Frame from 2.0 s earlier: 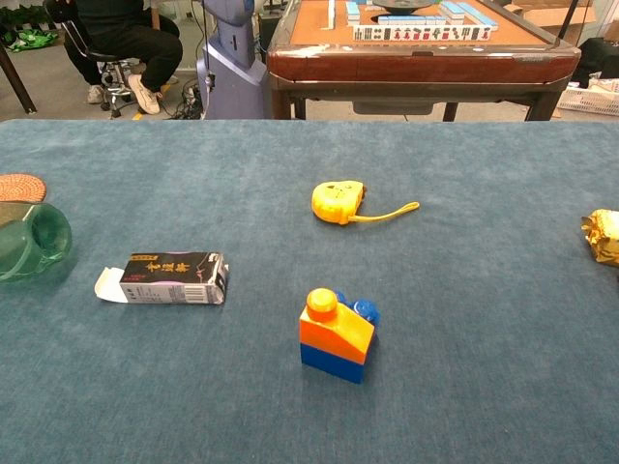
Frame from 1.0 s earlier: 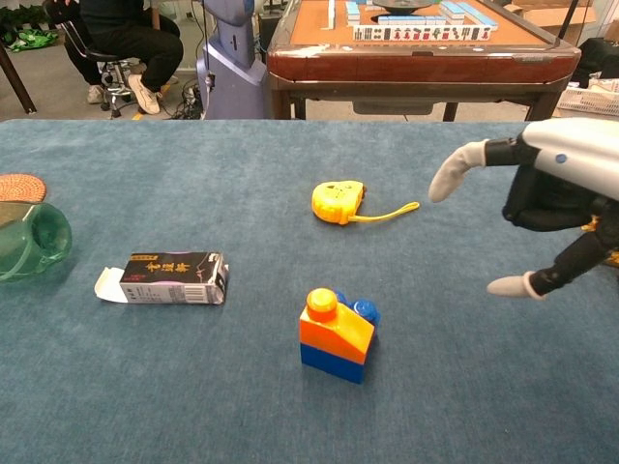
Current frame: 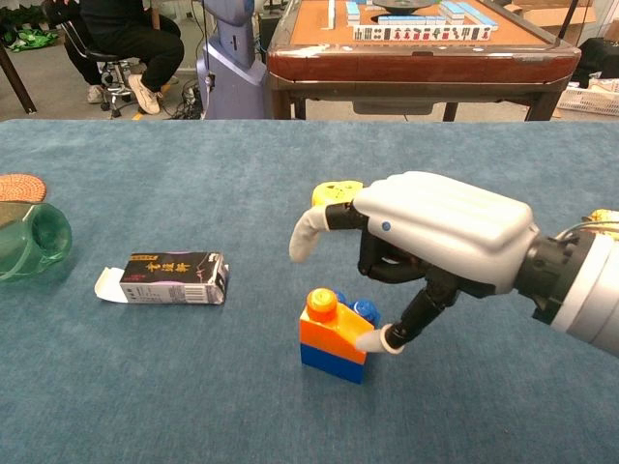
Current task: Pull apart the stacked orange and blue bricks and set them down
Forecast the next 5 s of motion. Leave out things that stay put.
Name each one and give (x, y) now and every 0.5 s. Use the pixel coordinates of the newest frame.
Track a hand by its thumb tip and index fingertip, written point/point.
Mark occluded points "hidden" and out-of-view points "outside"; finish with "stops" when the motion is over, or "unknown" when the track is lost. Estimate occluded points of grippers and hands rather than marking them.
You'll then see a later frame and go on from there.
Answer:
orange sloped brick: (335, 327) (335, 327) (337, 327) (360, 322) (377, 316) (377, 316) (377, 316) (377, 316) (375, 308) (378, 256) (394, 131)
blue square brick: (339, 340) (339, 340) (341, 339) (355, 333) (363, 328) (363, 328) (363, 328) (362, 328) (361, 322) (359, 274) (374, 158)
right robot hand: (358, 343)/(297, 257) (339, 345)/(265, 248) (339, 353)/(271, 256) (375, 343)/(309, 247) (406, 316)/(346, 226) (406, 331)/(340, 252) (399, 339)/(348, 280) (392, 337)/(358, 294) (384, 324)/(359, 288) (387, 271)/(363, 235) (406, 147)/(380, 108)

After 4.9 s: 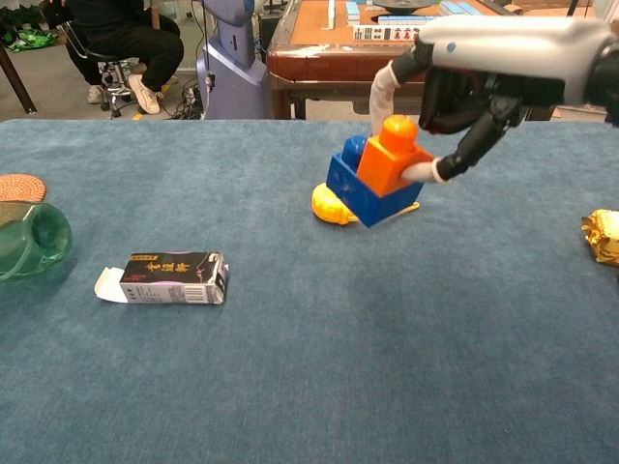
orange sloped brick: (394, 158) (397, 22) (368, 20) (320, 45) (291, 45) (268, 44) (252, 49) (241, 50) (238, 48) (243, 49) (243, 51)
blue square brick: (372, 183) (378, 57) (353, 52) (306, 72) (278, 71) (256, 67) (241, 77) (232, 86) stops
left robot hand: outside (64, 129)/(102, 35) (163, 94)/(182, 11) (209, 87)/(200, 14) (217, 96)/(201, 20) (227, 83)/(200, 18) (229, 87)/(205, 34) (237, 97)/(215, 46) (233, 97)/(213, 49) (221, 104)/(210, 73) (223, 101)/(210, 76)
right robot hand: (404, 174)/(379, 135) (412, 39)/(385, 0) (381, 40)/(356, 0) (327, 66)/(311, 14) (294, 65)/(289, 14) (268, 60)/(271, 14) (248, 60)/(255, 15) (232, 57)/(251, 18) (227, 54)/(249, 18) (235, 52)/(254, 19) (234, 57)/(254, 21)

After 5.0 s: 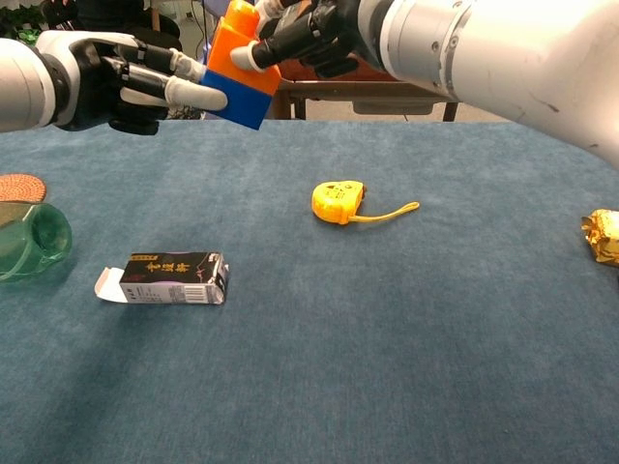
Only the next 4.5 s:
orange sloped brick: (243, 51) (247, 51) (252, 48) (271, 36) (357, 86) (397, 158) (343, 221) (301, 244) stops
blue square brick: (235, 89) (231, 85) (224, 85) (219, 101) (248, 142) (280, 173) (262, 220) (242, 245) stops
left robot hand: (223, 101)/(210, 76) (223, 94)/(205, 65) (217, 95)/(198, 64) (209, 109)/(193, 76) (237, 151)/(230, 111) (271, 179)/(268, 132) (264, 181)/(262, 118) (203, 160)/(210, 80) outside outside
right robot hand: (234, 57)/(254, 21) (242, 55)/(261, 18) (249, 53)/(268, 16) (270, 38)/(287, 3) (360, 98)/(358, 57) (407, 145)/(392, 88) (433, 156)/(413, 90) (484, 154)/(460, 95) outside outside

